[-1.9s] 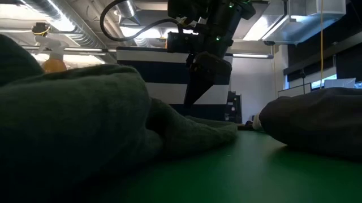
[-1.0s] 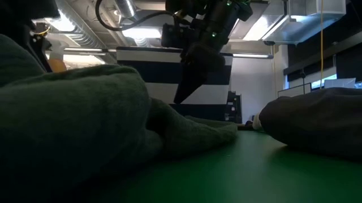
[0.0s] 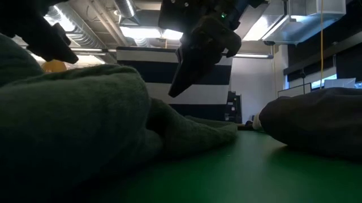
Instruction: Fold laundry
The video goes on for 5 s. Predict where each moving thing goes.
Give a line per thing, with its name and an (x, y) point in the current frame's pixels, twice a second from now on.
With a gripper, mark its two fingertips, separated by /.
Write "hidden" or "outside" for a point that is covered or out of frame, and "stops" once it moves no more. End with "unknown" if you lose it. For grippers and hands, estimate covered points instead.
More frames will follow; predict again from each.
robot's left gripper: (78, 60)/(68, 50) (70, 91)/(63, 87) (67, 96)/(60, 92) (46, 118)/(33, 118) (78, 117)/(69, 122) (130, 90)/(128, 93) (105, 92)/(99, 94) (86, 97)/(78, 98) (69, 114)/(61, 117) (84, 131)/(78, 136) (93, 125)/(87, 130)

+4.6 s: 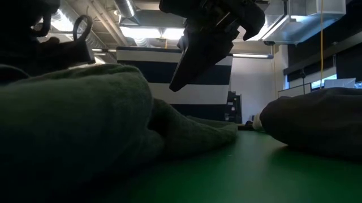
green garment: (87, 129) (88, 129) (88, 129) (88, 129) (88, 129) (87, 130) (83, 132) (79, 134) (77, 135) (79, 136) (82, 135)
robot's left gripper: (89, 129)/(84, 134) (96, 120)/(90, 125) (128, 89)/(124, 92) (132, 91)/(128, 94) (98, 79)/(88, 74) (44, 86)/(18, 73) outside outside outside outside outside
robot's right gripper: (173, 89)/(173, 89) (173, 89)/(173, 89) (200, 104)/(200, 104) (199, 104)/(199, 104) (196, 100)/(196, 100) (161, 78)/(161, 78) (103, 39)/(103, 39) (110, 75)/(110, 75) (156, 111)/(156, 111) (190, 128)/(190, 128) (205, 138)/(205, 138)

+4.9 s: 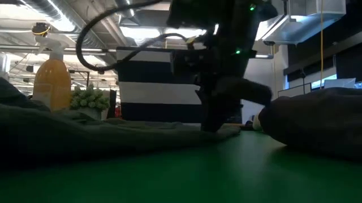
robot's left gripper: outside outside outside (40, 50)/(26, 43) (57, 55)/(47, 53) (45, 62)/(39, 62) (46, 92)/(44, 90) (49, 114)/(45, 115) (51, 123)/(46, 126) (54, 125)/(45, 131) (75, 119)/(69, 124)
robot's right gripper: (205, 138)/(205, 138) (197, 131)/(197, 131) (156, 97)/(156, 97) (120, 72)/(120, 72) (112, 66)/(112, 66) (112, 66)/(112, 67) (112, 66)/(112, 66) (116, 70)/(116, 70) (120, 75)/(120, 75) (123, 78)/(123, 78) (125, 80)/(125, 80)

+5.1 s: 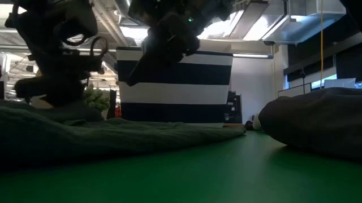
robot's left gripper: (84, 117)/(79, 121) (116, 98)/(115, 98) (123, 107)/(120, 108) (144, 107)/(137, 113) (133, 107)/(125, 113) (131, 107)/(124, 114) (107, 111)/(97, 116) (109, 86)/(98, 90) (102, 68)/(94, 72) (90, 51)/(84, 51) (53, 54)/(47, 45)
robot's right gripper: (129, 82)/(129, 82) (151, 59)/(151, 59) (169, 57)/(169, 57) (180, 65)/(180, 65) (178, 63)/(178, 63) stops

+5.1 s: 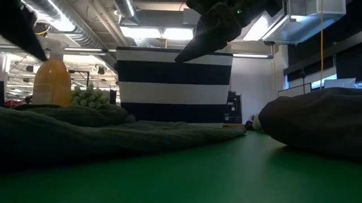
robot's left gripper: (47, 60)/(42, 53) (20, 100)/(15, 97) (0, 104)/outside (2, 121)/outside (16, 117)/(6, 109) (34, 114)/(24, 106) (32, 114)/(15, 104) (11, 123)/outside (21, 118)/(13, 122) (24, 116)/(17, 119) (29, 115)/(23, 116)
robot's right gripper: (176, 61)/(176, 61) (176, 60)/(176, 60) (175, 60)/(175, 60) (175, 60)/(175, 60) (176, 60)/(175, 60) (176, 60)/(175, 60) (176, 60)/(176, 60) (175, 59)/(175, 59) (148, 48)/(148, 49) (117, 51)/(119, 52) (103, 62)/(107, 62)

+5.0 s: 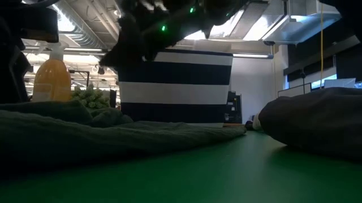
robot's left gripper: (29, 115)/(24, 116) (29, 115)/(24, 116) (32, 115)/(27, 115) (29, 115)/(24, 116) (18, 117)/(9, 118) (16, 117)/(7, 119) (0, 103)/outside outside outside outside outside
robot's right gripper: (103, 64)/(107, 65) (102, 91)/(106, 92) (102, 118)/(106, 118) (108, 122)/(109, 122) (140, 119)/(140, 119) (149, 126)/(149, 126) (150, 126)/(150, 126) (139, 103)/(139, 103) (142, 104)/(142, 103) (141, 105)/(144, 104) (110, 78)/(117, 79)

